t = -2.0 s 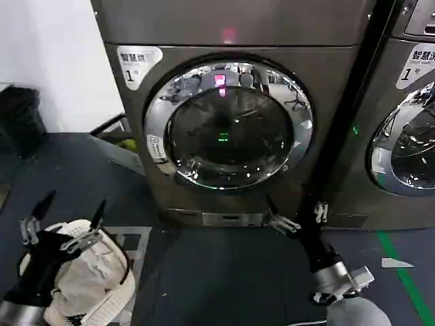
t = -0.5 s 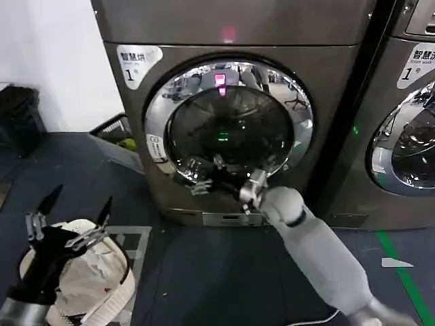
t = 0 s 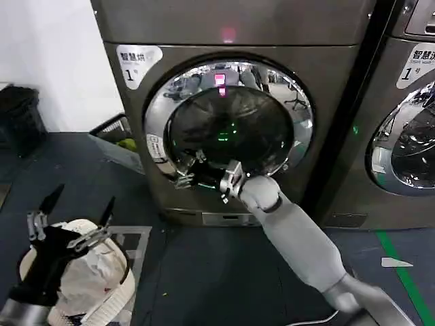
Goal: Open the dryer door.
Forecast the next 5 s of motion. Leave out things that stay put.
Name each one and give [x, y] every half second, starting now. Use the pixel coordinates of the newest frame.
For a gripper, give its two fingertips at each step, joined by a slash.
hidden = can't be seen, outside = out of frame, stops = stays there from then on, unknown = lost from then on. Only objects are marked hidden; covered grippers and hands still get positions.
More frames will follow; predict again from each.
round chrome-rimmed glass dryer door: [228, 128] [228, 128] [228, 128] [227, 136] [223, 144] [224, 156] [233, 166] [241, 171] [240, 171] [263, 182] [315, 203]
left gripper: [64, 183]/[114, 196] [65, 183]/[115, 196] [65, 183]/[115, 196] [57, 179]/[103, 186] [66, 171]/[104, 179] [80, 163]/[113, 174] [95, 156]/[123, 169] [133, 159]/[159, 178] [172, 166]/[195, 193] [209, 177]/[229, 207] [251, 195]/[270, 230]
right gripper: [162, 174]/[184, 150] [154, 175]/[173, 147] [144, 175]/[167, 147] [147, 200]/[164, 164] [145, 217]/[161, 176] [156, 244]/[169, 192] [184, 274]/[184, 214] [217, 269]/[214, 214] [264, 236]/[263, 194] [299, 221]/[301, 183] outside

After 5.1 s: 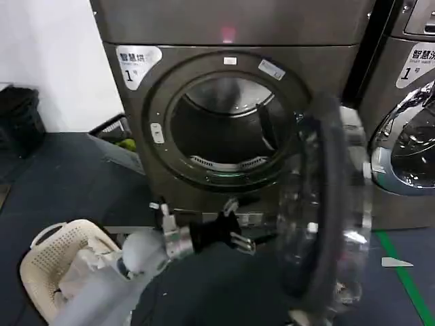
round chrome-rimmed glass dryer door: [325, 207] [370, 211] [388, 194] [396, 177] [395, 170] [394, 162] stops
left gripper: [259, 199]/[278, 235] [309, 200]/[329, 238] [352, 197]/[373, 234] [374, 181]/[397, 217] [367, 170]/[391, 204] [360, 167]/[383, 199] [387, 171]/[412, 209] [347, 176]/[366, 219] [273, 202]/[284, 243] [189, 219]/[193, 261] [134, 228]/[132, 271]

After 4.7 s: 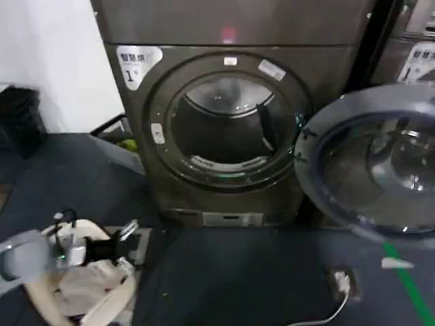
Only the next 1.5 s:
left gripper: [155, 225]/[156, 270] [121, 230]/[116, 272] [87, 235]/[76, 274] [52, 240]/[36, 276]

